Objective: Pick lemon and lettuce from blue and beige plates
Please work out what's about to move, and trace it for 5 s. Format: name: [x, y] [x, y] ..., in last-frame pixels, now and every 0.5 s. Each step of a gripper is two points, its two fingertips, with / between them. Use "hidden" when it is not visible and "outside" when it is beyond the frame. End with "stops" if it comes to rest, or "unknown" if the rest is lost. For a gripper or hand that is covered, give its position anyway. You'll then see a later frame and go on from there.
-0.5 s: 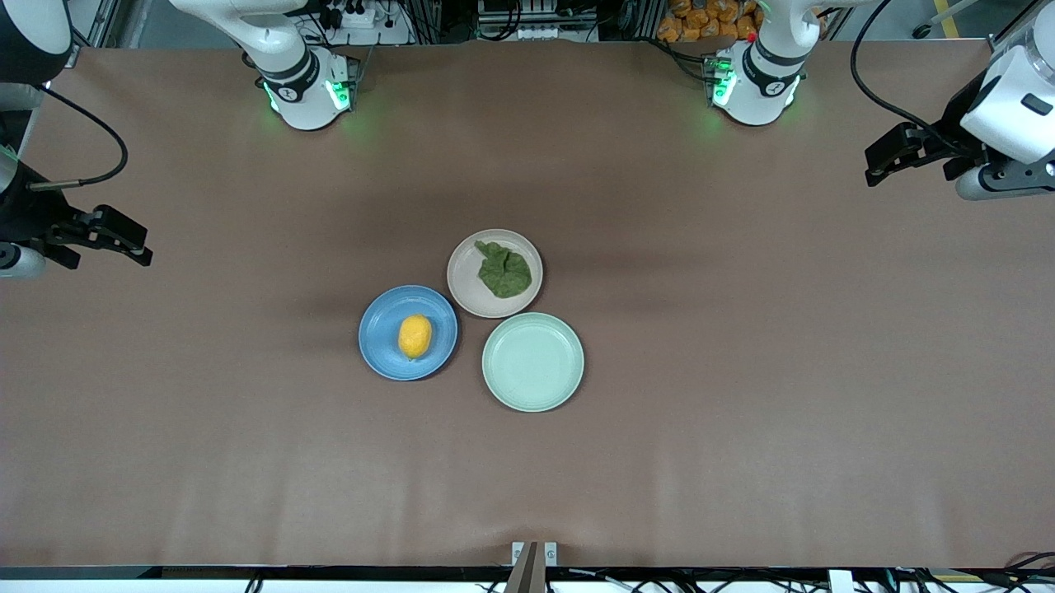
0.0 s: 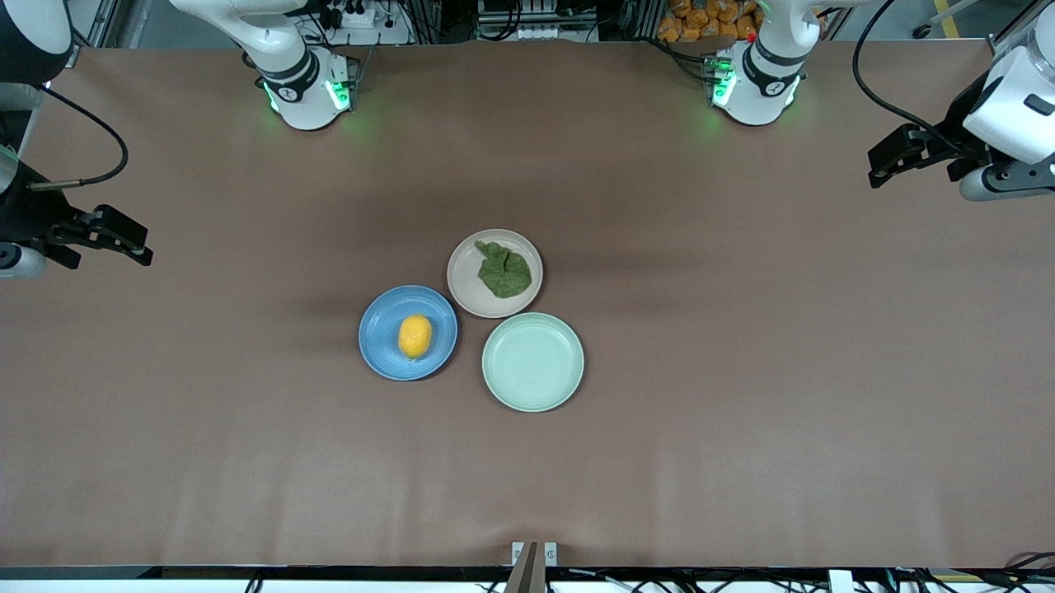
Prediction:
yellow lemon: [415, 338] [415, 338] [415, 338] [415, 338] [415, 338] [415, 338] [415, 338] [415, 338] [376, 336] [337, 335] [293, 327]
robot's left gripper: [873, 182]/[946, 175] [842, 185]/[908, 183] [737, 217]/[796, 215] [627, 243]/[681, 235] [557, 270]/[601, 253] [512, 286]/[549, 263] [498, 279]/[531, 254] [494, 270]/[525, 244] [488, 276]/[517, 250] [487, 275]/[512, 254] [493, 272]/[506, 261]
robot's right gripper: [82, 263]/[148, 260] [85, 263]/[151, 260] [113, 272]/[176, 267] [214, 299]/[271, 287] [280, 313]/[332, 304] [346, 331]/[393, 324] [387, 337]/[431, 332] [393, 338]/[432, 334] [400, 342]/[429, 338] [334, 335]/[367, 331] [269, 328]/[299, 328]

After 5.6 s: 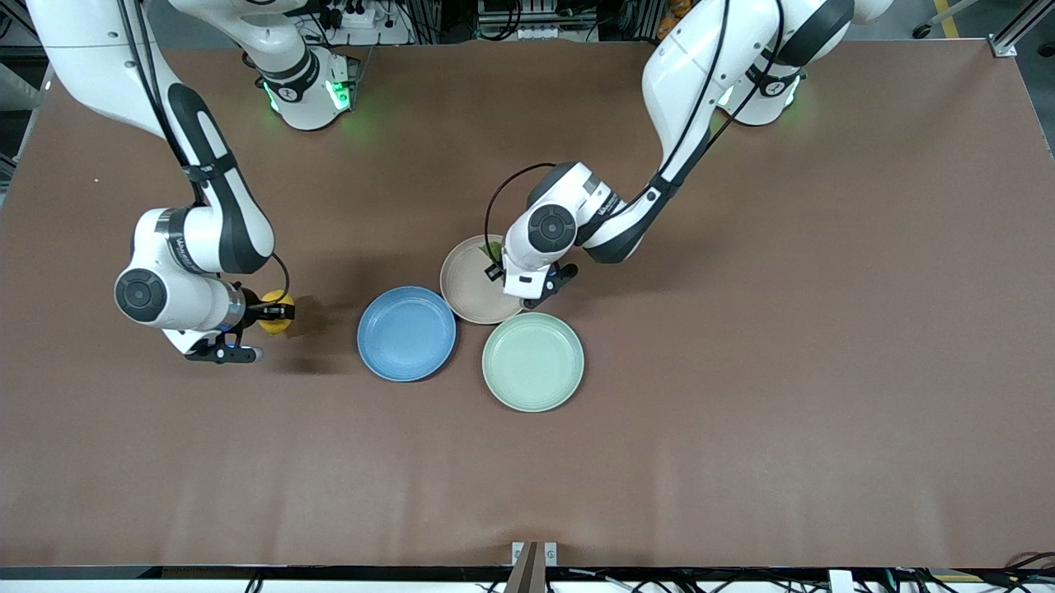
green lettuce leaf: [509, 265] [591, 274] [727, 298] [777, 321] [761, 336] stops
robot's left gripper: [505, 265]/[506, 263] [574, 272]/[576, 271] [731, 306]/[734, 306] [776, 322]/[785, 321] [797, 331]/[849, 328] [859, 273]/[929, 268] [918, 208]/[996, 204] [925, 187]/[1005, 181] [927, 182]/[1006, 179] [907, 183]/[981, 182] [903, 186]/[977, 185]
robot's right gripper: [260, 312]/[289, 314] [243, 315]/[286, 316] [186, 293]/[239, 293] [113, 239]/[176, 239] [101, 210]/[165, 211] [99, 210]/[164, 210] [92, 210]/[159, 210] [78, 213]/[147, 214] [77, 217]/[146, 219] stops

